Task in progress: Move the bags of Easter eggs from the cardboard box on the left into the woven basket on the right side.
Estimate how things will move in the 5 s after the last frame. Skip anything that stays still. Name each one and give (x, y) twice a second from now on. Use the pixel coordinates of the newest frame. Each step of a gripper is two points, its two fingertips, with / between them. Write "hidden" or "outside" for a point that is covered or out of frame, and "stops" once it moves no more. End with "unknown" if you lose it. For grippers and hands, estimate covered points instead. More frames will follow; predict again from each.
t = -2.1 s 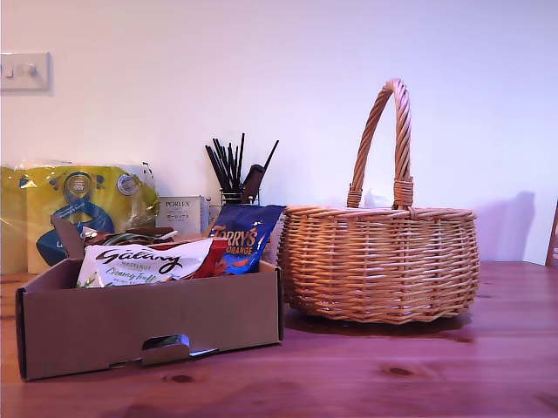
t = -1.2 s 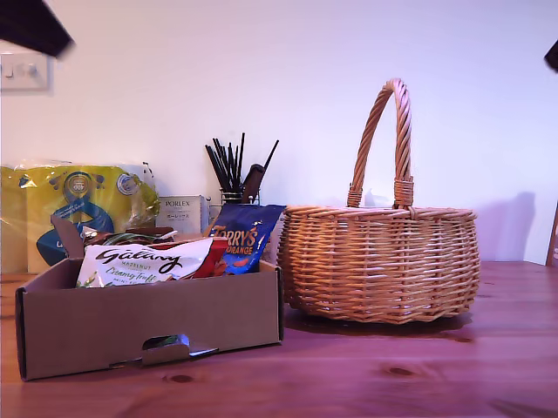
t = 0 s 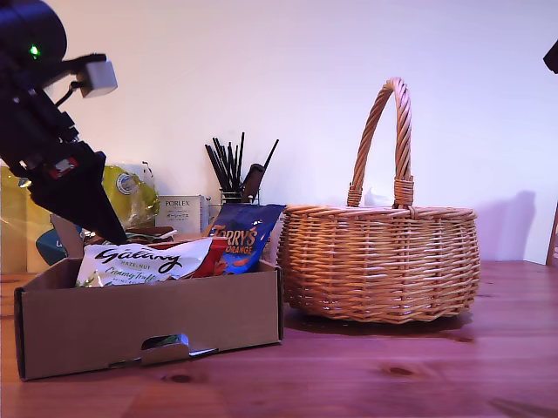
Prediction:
white Galaxy egg bag: (142, 275) (143, 276) (145, 272) (142, 267) (141, 266) (188, 235) (266, 184) (332, 154) (346, 207) (338, 233) (336, 237)
left gripper: (124, 241)/(120, 240) (114, 257)/(106, 256) (133, 260)/(112, 259) (155, 275)/(128, 268) (156, 287)/(140, 278) (199, 249)/(190, 243) (276, 184)/(268, 182) (343, 133)/(332, 136) (364, 143)/(342, 152) (346, 139)/(333, 145) (250, 113)/(244, 114)

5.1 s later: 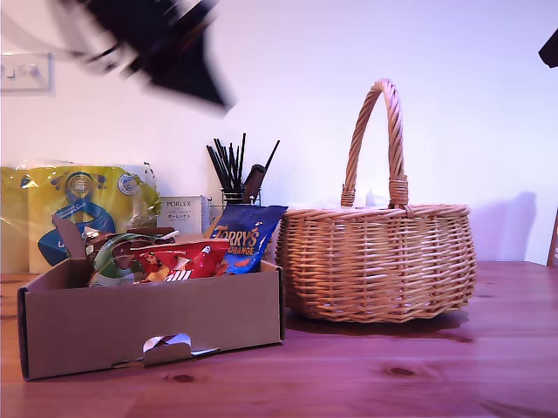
red egg bag: (181, 273) (181, 273) (181, 273) (178, 280) (167, 285) (141, 274) (162, 216) (268, 131) (341, 139) (371, 192) (401, 233)
blue Terry's egg bag: (238, 253) (238, 253) (238, 253) (238, 253) (233, 254) (228, 257) stops
cardboard box: (150, 305) (150, 305) (150, 305) (150, 305) (143, 306) (134, 307) stops
left gripper: (228, 107)/(222, 107) (208, 160)/(204, 160) (219, 212)/(215, 212) (201, 286)/(192, 280) (181, 314)/(173, 306) (167, 295)/(161, 289) (200, 217)/(195, 214) (301, 116)/(294, 116) (367, 125)/(360, 125) (383, 148)/(370, 152) (393, 135)/(367, 143)

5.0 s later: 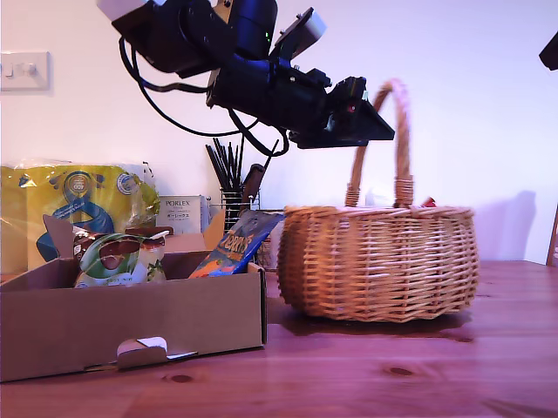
green and brown egg bag: (120, 269) (120, 269) (120, 269) (120, 269) (120, 269) (124, 272) (130, 276) (134, 280) (131, 277) (153, 220) (242, 124)
blue Terry's egg bag: (227, 259) (227, 259) (227, 259) (227, 259) (227, 259) (229, 258) (233, 257) stops
left gripper: (393, 135)/(367, 143) (286, 142)/(277, 144) (200, 183)/(195, 183) (160, 198)/(155, 197) (137, 227)/(142, 225) (132, 263)/(134, 261) (140, 286)/(128, 286) (139, 311)/(119, 308) (130, 313)/(118, 308) (159, 243)/(153, 241) (265, 137)/(258, 140)

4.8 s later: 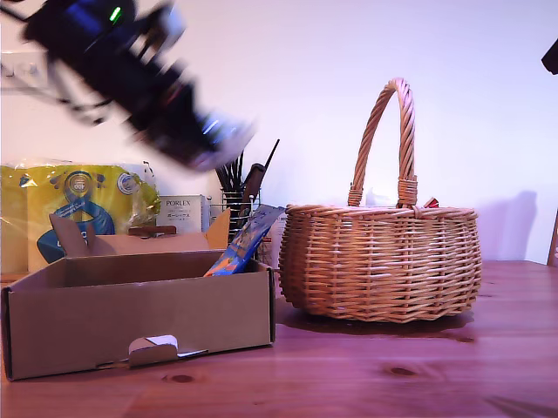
green and brown egg bag: (196, 138) (310, 104) (336, 144) (371, 159) (371, 211) (370, 219) (366, 224) stops
left gripper: (215, 151)/(209, 152) (340, 118)/(331, 121) (362, 156)/(355, 159) (392, 175)/(385, 177) (389, 183)/(361, 185) (368, 191)/(355, 192) (310, 156)/(304, 158) (265, 156)/(255, 155) (272, 179)/(248, 172) (280, 202)/(242, 190) (288, 218)/(246, 202)

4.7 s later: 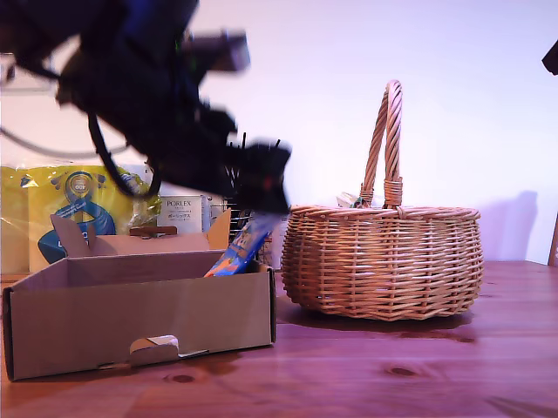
blue Terry's egg bag: (235, 254) (235, 254) (230, 254) (216, 255) (194, 256) (175, 252) (173, 242) (188, 189) (228, 120) (298, 124) (362, 152)
left gripper: (282, 212)/(239, 197) (292, 222)/(251, 206) (275, 242)/(238, 221) (241, 262)/(206, 240) (208, 266)/(167, 254) (190, 271)/(150, 268) (185, 265)/(162, 263) (196, 206)/(186, 205) (234, 125)/(225, 125) (305, 129)/(295, 130) (364, 156)/(355, 158)

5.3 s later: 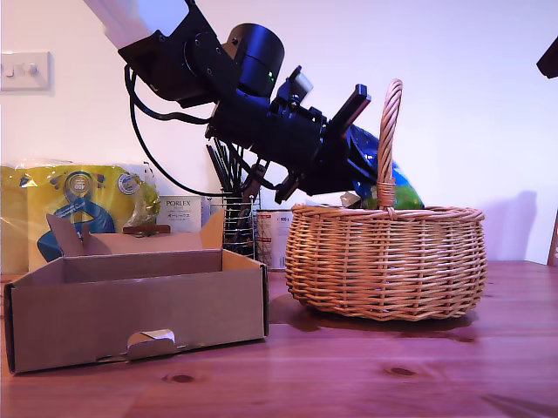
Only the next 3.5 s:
blue Terry's egg bag: (382, 176) (378, 175) (350, 186) stops
left gripper: (378, 180)/(370, 182) (385, 161)/(353, 191) (317, 152)/(298, 165) (226, 123)/(213, 131) (135, 95)/(129, 97) outside outside outside

